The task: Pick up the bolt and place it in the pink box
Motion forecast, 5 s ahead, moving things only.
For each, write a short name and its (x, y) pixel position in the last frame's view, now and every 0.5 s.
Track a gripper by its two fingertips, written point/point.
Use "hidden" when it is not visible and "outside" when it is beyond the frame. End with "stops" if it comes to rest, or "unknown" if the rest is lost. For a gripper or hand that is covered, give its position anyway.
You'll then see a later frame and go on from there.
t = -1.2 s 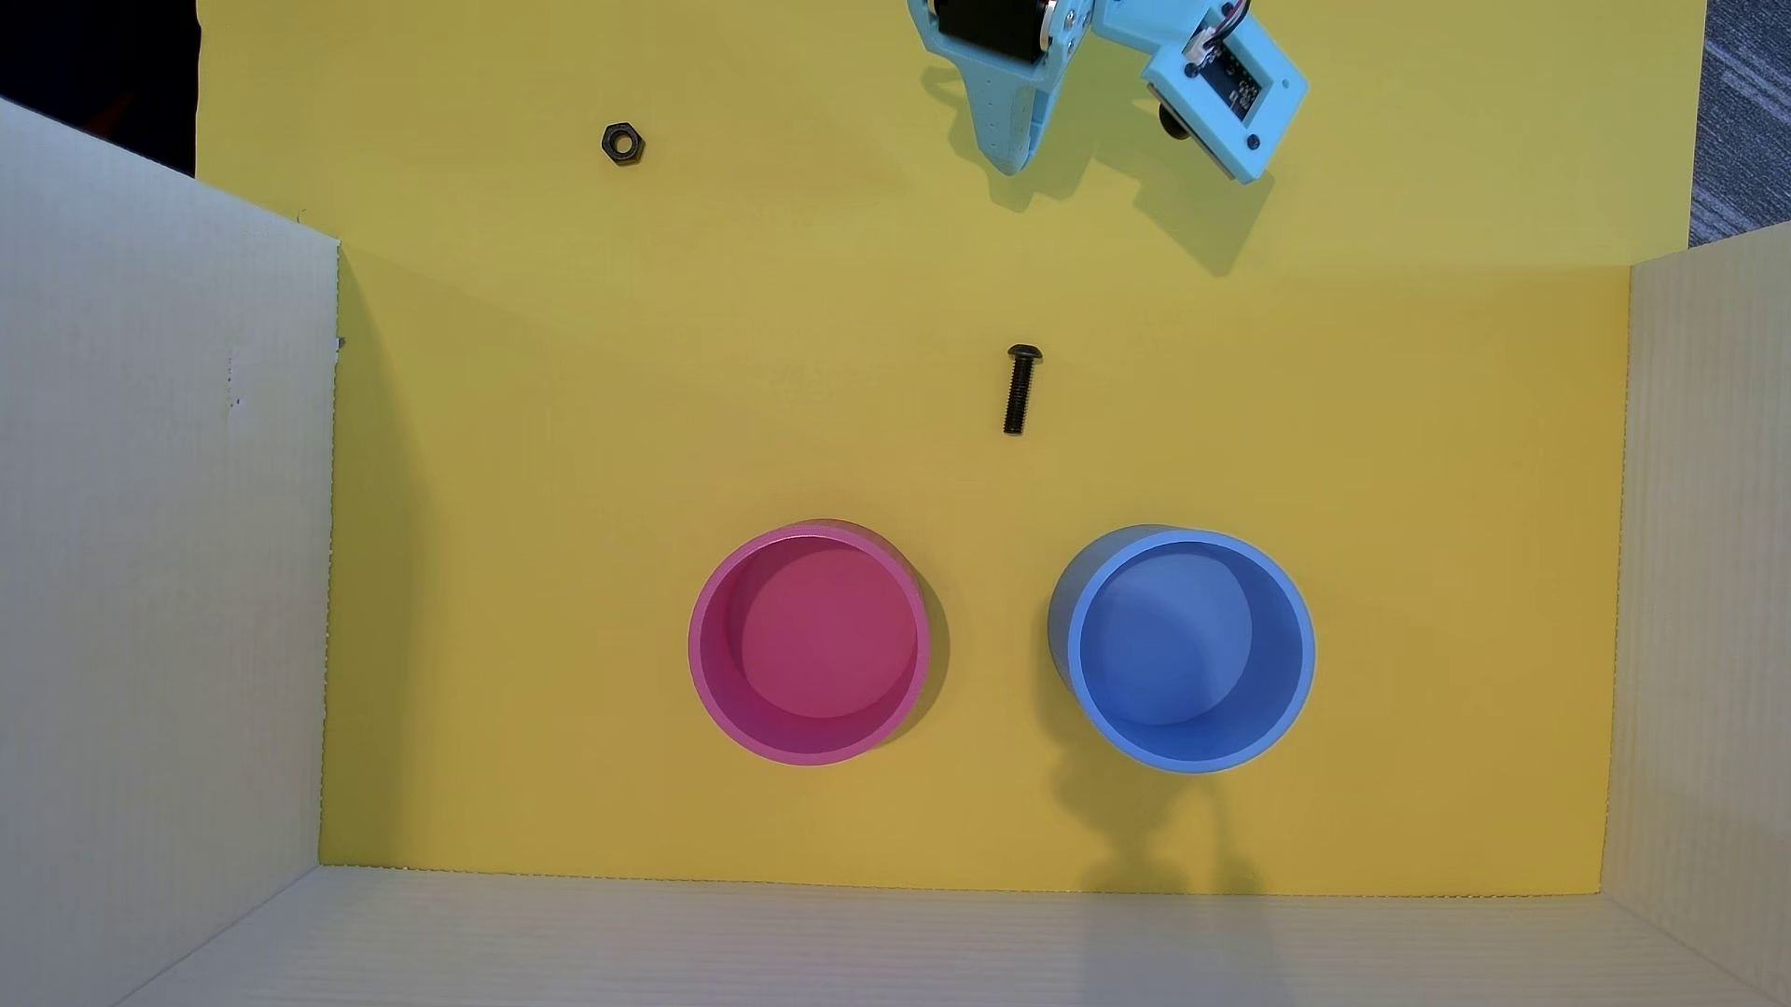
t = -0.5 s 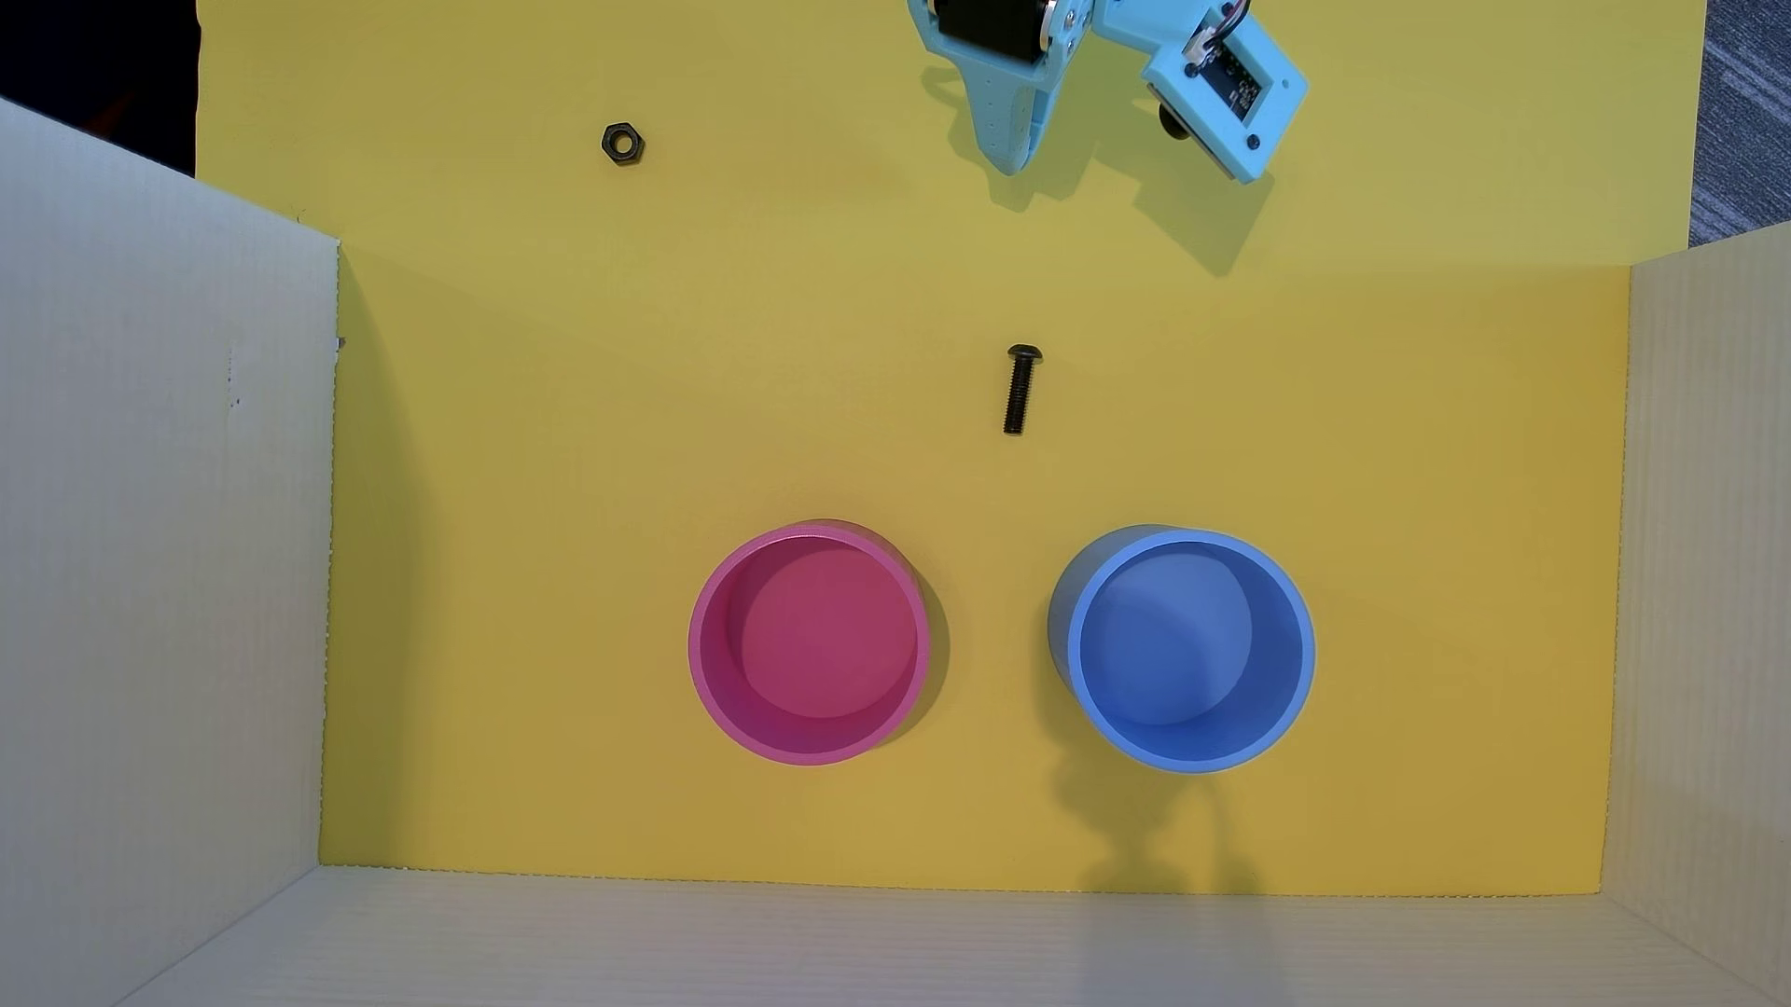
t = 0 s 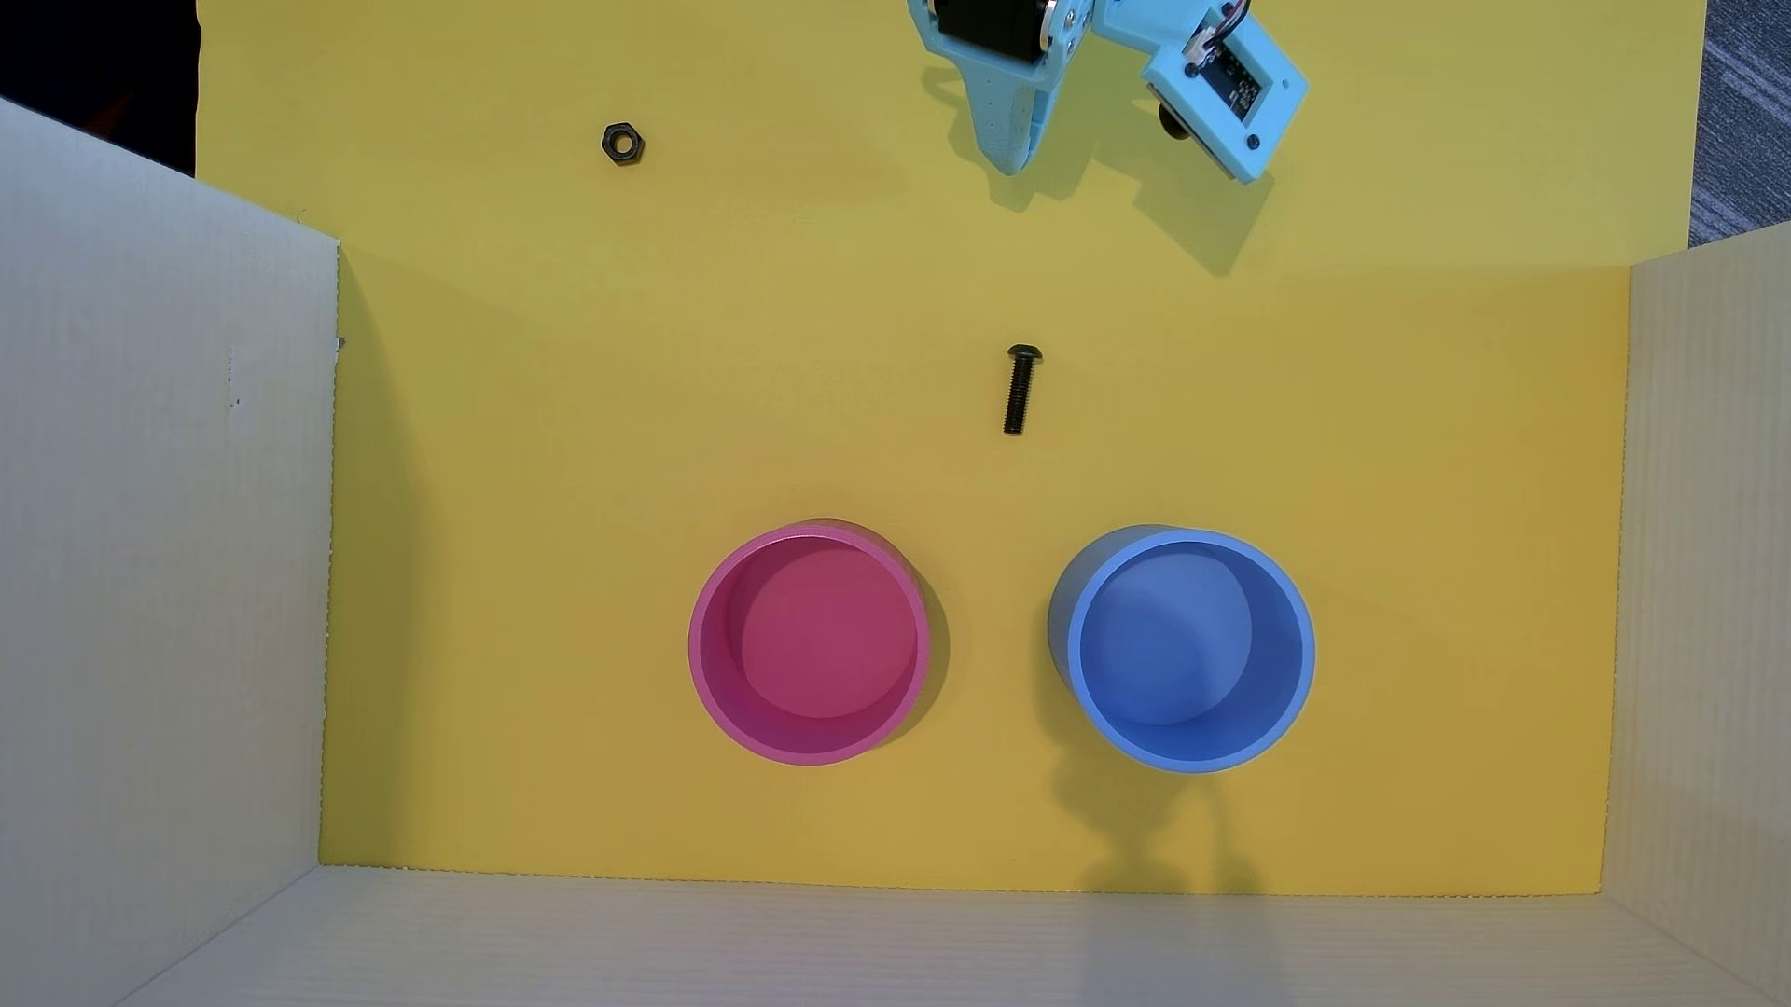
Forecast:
gripper: (1007, 137)/(1007, 138) (1007, 137)/(1007, 138) (1007, 137)/(1007, 138) (1007, 137)/(1007, 138) (1011, 139)/(1011, 140) (1011, 139)/(1011, 140) (1011, 139)/(1011, 140) (1011, 147)/(1011, 148) (1035, 176)/(1035, 177) (1025, 315)/(1025, 316) (1003, 401)/(1003, 402)

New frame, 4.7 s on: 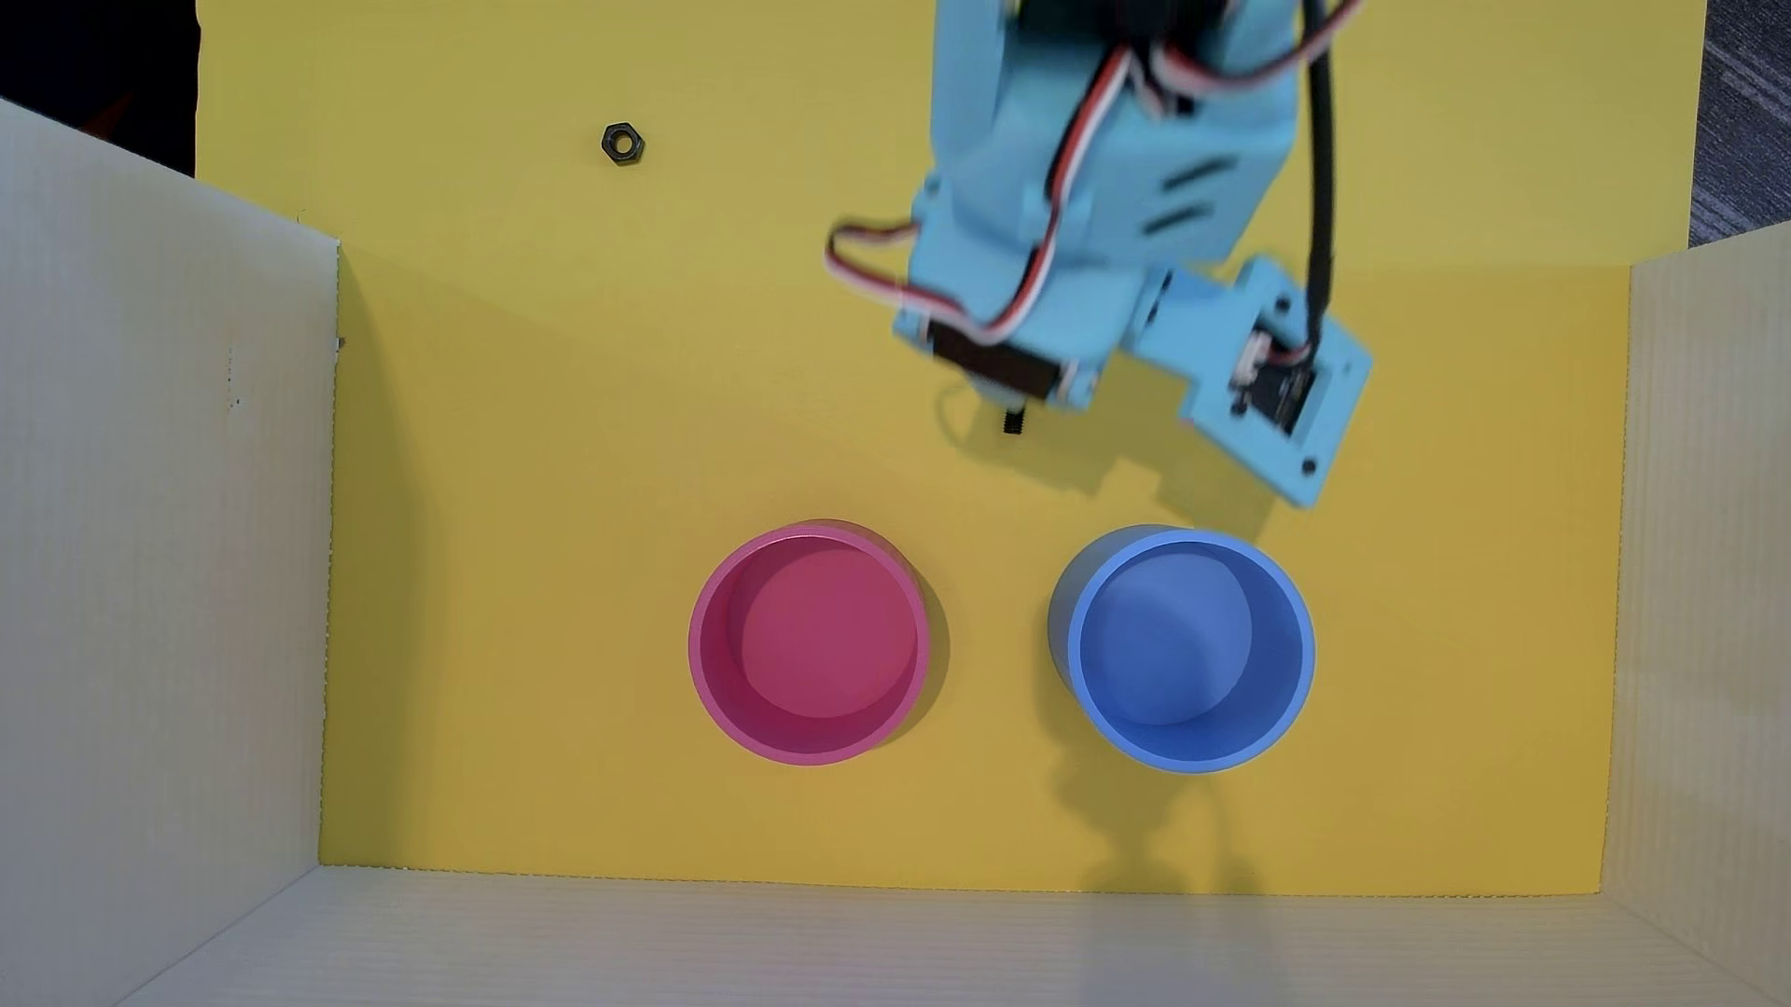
gripper: (1020, 357)/(1019, 358) (995, 409)/(996, 411) (988, 335)/(990, 337) (1043, 310)/(1045, 312) (1017, 292)/(1052, 320) (995, 337)/(1030, 366) (989, 346)/(1021, 373) (980, 409)/(984, 414) (794, 585)/(793, 593) (794, 581)/(792, 612) (800, 541)/(800, 544)

